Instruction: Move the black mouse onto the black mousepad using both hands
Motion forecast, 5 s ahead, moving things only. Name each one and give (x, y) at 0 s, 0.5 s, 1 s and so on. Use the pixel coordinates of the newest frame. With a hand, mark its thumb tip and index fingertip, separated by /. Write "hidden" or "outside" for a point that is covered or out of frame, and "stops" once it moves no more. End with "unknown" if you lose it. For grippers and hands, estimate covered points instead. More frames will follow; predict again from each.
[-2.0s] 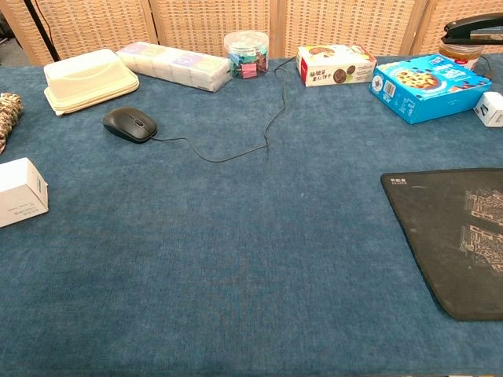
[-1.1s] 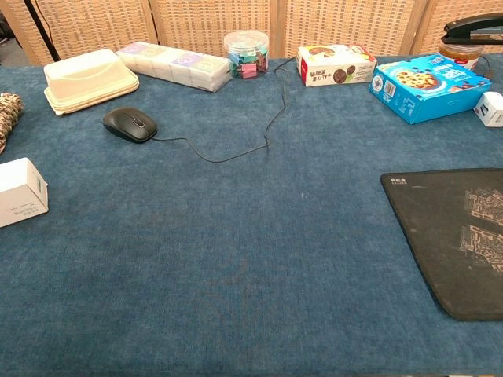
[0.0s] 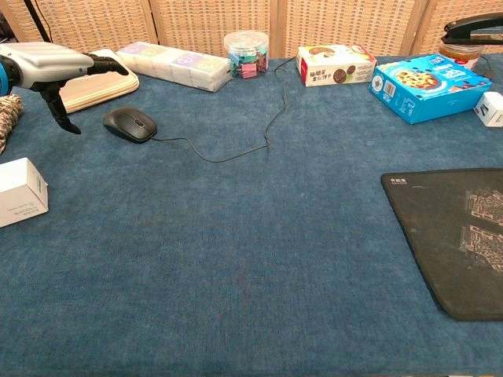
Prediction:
black wired mouse: (130, 125) (130, 125) (139, 125) (174, 122) (258, 164) (328, 208) stops
left robot hand: (79, 132)/(127, 74) (109, 139)/(138, 110) (123, 135)/(148, 111) (159, 134)/(183, 107) (237, 176)/(268, 145) (307, 221)/(339, 188) (287, 176)/(349, 84) (93, 99)/(145, 0) outside outside outside
right robot hand: outside outside outside outside outside outside outside outside (501, 161)/(488, 69) (369, 184)/(329, 90) (307, 220)/(271, 130)

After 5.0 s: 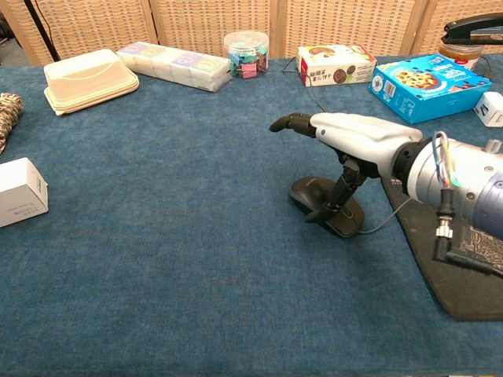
black wired mouse: (327, 207) (327, 207) (327, 207) (328, 204) (329, 199) (348, 180) (400, 178) (461, 190) (499, 189) (476, 181) (433, 180)
right robot hand: (307, 220)/(271, 130) (306, 224)/(281, 138) (306, 222)/(290, 136) (301, 225)/(289, 147) (302, 216)/(293, 158) (323, 202)/(309, 153) (386, 208)/(356, 164) (460, 226)/(420, 185) (499, 223)/(468, 181) (472, 207)/(439, 171) (422, 203)/(394, 169)

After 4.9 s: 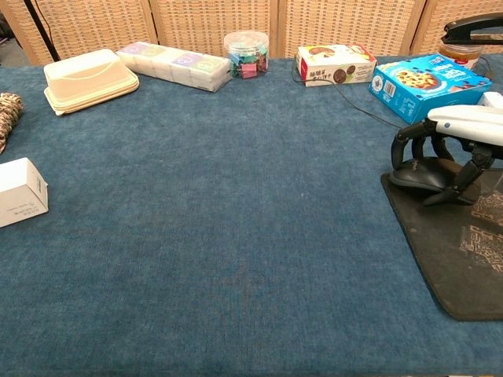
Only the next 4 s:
black wired mouse: (435, 180) (424, 181) (425, 185) (422, 182) (420, 185) stops
right robot hand: (424, 203)/(396, 169) (413, 204)/(387, 169) (415, 205)/(384, 167) (412, 199)/(374, 159) (412, 202)/(371, 157) (410, 201)/(365, 144) (410, 200)/(361, 129) outside outside

